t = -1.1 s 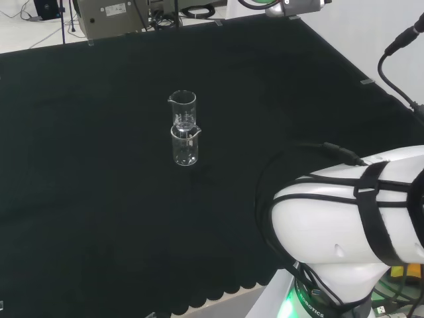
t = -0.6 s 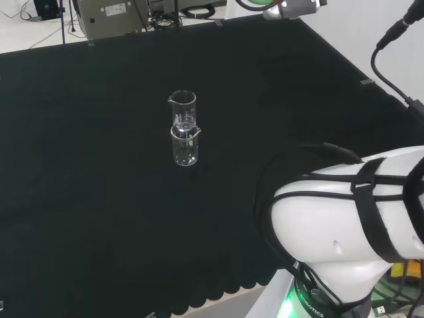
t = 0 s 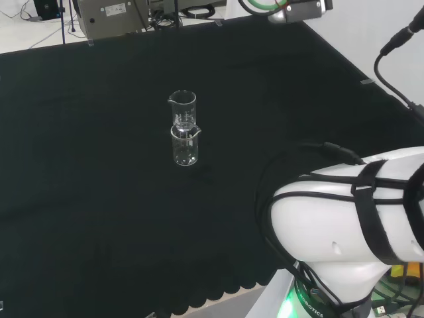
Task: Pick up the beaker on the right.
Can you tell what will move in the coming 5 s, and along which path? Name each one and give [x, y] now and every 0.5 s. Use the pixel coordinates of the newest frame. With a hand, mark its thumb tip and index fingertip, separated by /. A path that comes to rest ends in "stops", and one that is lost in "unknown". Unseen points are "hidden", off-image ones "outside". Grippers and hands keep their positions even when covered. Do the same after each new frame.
white and black robot hand: outside outside [215, 33]/[223, 8] [207, 55]/[214, 28] [199, 74]/[204, 47] [198, 89]/[199, 64] [198, 101]/[197, 77] [196, 110]/[194, 83] [190, 112]/[189, 83] [184, 113]/[185, 83] [181, 113]/[183, 83]

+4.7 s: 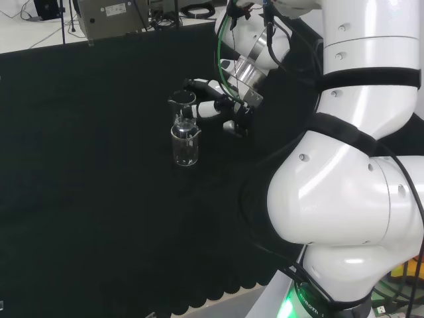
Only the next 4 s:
clear glass beaker with liquid: [184, 111] [183, 111] [183, 110] [183, 110] [183, 110] [184, 108] [185, 101] [187, 94] [188, 90]
white and black robot hand: [182, 113]/[184, 83] [180, 113]/[183, 83] [178, 113]/[181, 83] [175, 113]/[178, 83] [173, 114]/[178, 84] [173, 113]/[177, 89] [174, 106]/[179, 81] [176, 100]/[181, 73] [176, 95]/[182, 69]

